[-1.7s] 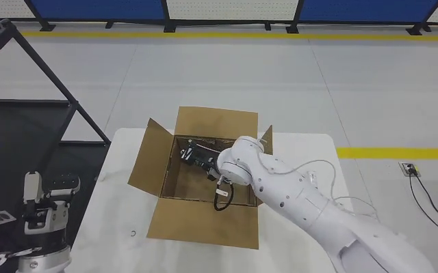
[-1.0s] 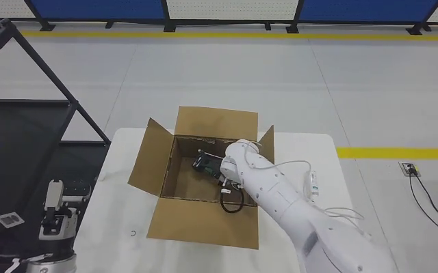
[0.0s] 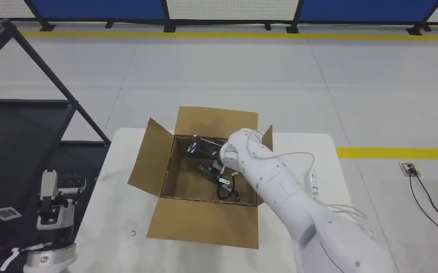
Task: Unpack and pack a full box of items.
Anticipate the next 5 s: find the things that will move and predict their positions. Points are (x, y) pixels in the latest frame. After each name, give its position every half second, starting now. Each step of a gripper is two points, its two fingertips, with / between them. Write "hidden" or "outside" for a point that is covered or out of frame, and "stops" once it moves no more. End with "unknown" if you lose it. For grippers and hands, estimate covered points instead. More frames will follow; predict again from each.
small white bottle: (313, 186) (313, 186) hidden hidden hidden (313, 186) (311, 179) (299, 156) (257, 142) (238, 156) (219, 171)
robot's left gripper: (73, 175)/(48, 172) (81, 172)/(61, 168) (90, 170)/(75, 166) (102, 170)/(94, 165) (103, 169)/(97, 164) (104, 169)/(99, 164) (97, 169)/(91, 164) (92, 169)/(83, 165) (75, 172)/(59, 169) (58, 179)/(36, 175) (63, 176)/(43, 172)
robot's right gripper: (209, 171)/(217, 158) (199, 172)/(215, 144) (206, 175)/(236, 142) (273, 158)/(319, 143) (295, 173)/(333, 172) (298, 183)/(324, 183) (305, 178)/(313, 178) (304, 149)/(315, 147) (240, 145)/(249, 136) (208, 157)/(213, 149) (217, 172)/(222, 165)

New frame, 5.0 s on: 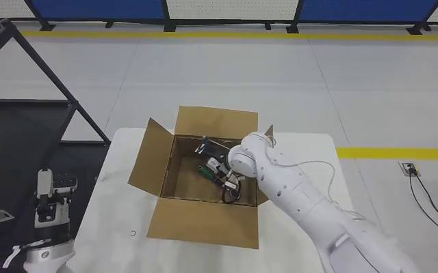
robot's left gripper: (63, 176)/(43, 172) (65, 174)/(47, 171) (67, 173)/(49, 170) (65, 175)/(48, 172) (75, 176)/(63, 172) (77, 178)/(66, 173) (94, 177)/(97, 172) (128, 170)/(139, 170) (155, 179)/(173, 183) (161, 184)/(180, 187) (163, 185)/(182, 186)
robot's right gripper: (217, 172)/(222, 165) (219, 175)/(224, 168) (216, 172)/(225, 162) (213, 172)/(224, 158) (195, 168)/(205, 151) (189, 179)/(215, 146) (181, 178)/(208, 143) (229, 176)/(263, 139) (262, 183)/(282, 155) (238, 184)/(250, 156) (226, 183)/(239, 158)

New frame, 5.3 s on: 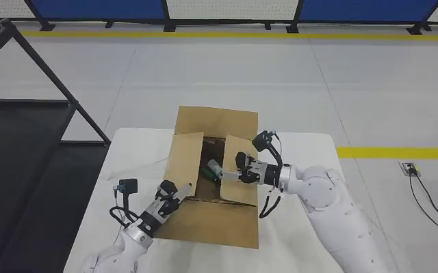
robot's left gripper: (170, 184)/(190, 185) (176, 186)/(198, 185) (176, 188)/(198, 186) (167, 182)/(184, 185) (136, 201)/(134, 210) (130, 218)/(120, 226) (145, 228)/(141, 232) (152, 239)/(145, 244) (161, 240)/(154, 249) (163, 214)/(152, 224) (167, 193)/(161, 196)
robot's right gripper: (222, 175)/(238, 158) (219, 173)/(237, 159) (219, 172)/(237, 156) (224, 162)/(242, 147) (252, 130)/(266, 129) (255, 126)/(268, 129) (253, 117)/(265, 127) (243, 118)/(255, 129) (253, 116)/(253, 124) (241, 133)/(243, 133) (242, 131)/(244, 136)

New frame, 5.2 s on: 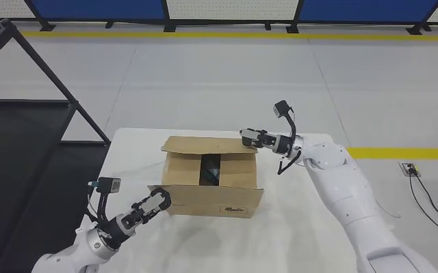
clear tape strip: (138, 170) (138, 170) (138, 170) (138, 170) (138, 170) (138, 170) (138, 170) (136, 171) (127, 167) (111, 162) (106, 153)
robot's left gripper: (167, 193)/(161, 196) (165, 170)/(167, 161) (170, 164)/(177, 153) (168, 160)/(172, 148) (127, 171)/(121, 155) (126, 181)/(122, 163) (146, 184)/(146, 163) (157, 175)/(149, 152) (151, 165)/(135, 143) (135, 157)/(112, 138) (131, 149)/(106, 130)
robot's right gripper: (242, 131)/(244, 136) (244, 128)/(243, 147) (247, 139)/(238, 157) (242, 142)/(239, 161) (240, 148)/(237, 165) (238, 148)/(237, 164) (241, 149)/(238, 166) (239, 151)/(237, 169) (240, 149)/(237, 167) stops

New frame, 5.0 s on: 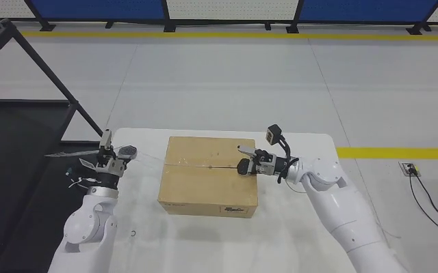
clear tape strip: (106, 153) (119, 147) (128, 143) (145, 139) (166, 141) (184, 141) (197, 152) (209, 165) (207, 169) stops
robot's left gripper: (131, 149)/(106, 130) (126, 143)/(98, 125) (127, 137)/(97, 121) (145, 133)/(120, 119) (180, 138)/(168, 126) (203, 142)/(201, 130) (221, 146)/(228, 134) (229, 150)/(239, 139) (201, 148)/(205, 139) (176, 160)/(179, 145) (186, 161)/(190, 139)
robot's right gripper: (240, 146)/(239, 167) (239, 147)/(239, 168) (240, 145)/(240, 167) (239, 145)/(239, 167) (237, 145)/(238, 167) (246, 144)/(244, 165) (253, 147)/(250, 168) (256, 147)/(252, 169) (254, 147)/(250, 168) (253, 150)/(250, 170) (252, 150)/(249, 170)

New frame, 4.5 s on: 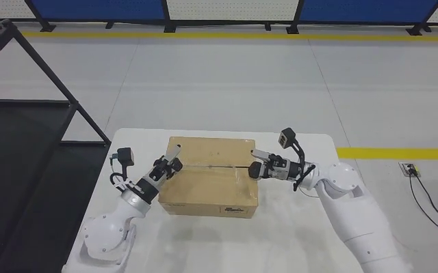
robot's left gripper: (176, 160)/(179, 145) (186, 161)/(190, 139) (186, 162)/(192, 140) (186, 158)/(188, 134) stops
robot's right gripper: (253, 150)/(250, 170) (252, 150)/(249, 170) (253, 153)/(250, 169) (254, 190)/(252, 188) (253, 194)/(252, 184) (235, 208)/(253, 175) (233, 196)/(263, 167) (229, 194)/(261, 163) (231, 188)/(263, 160) (241, 175)/(279, 153) (251, 165)/(292, 148)

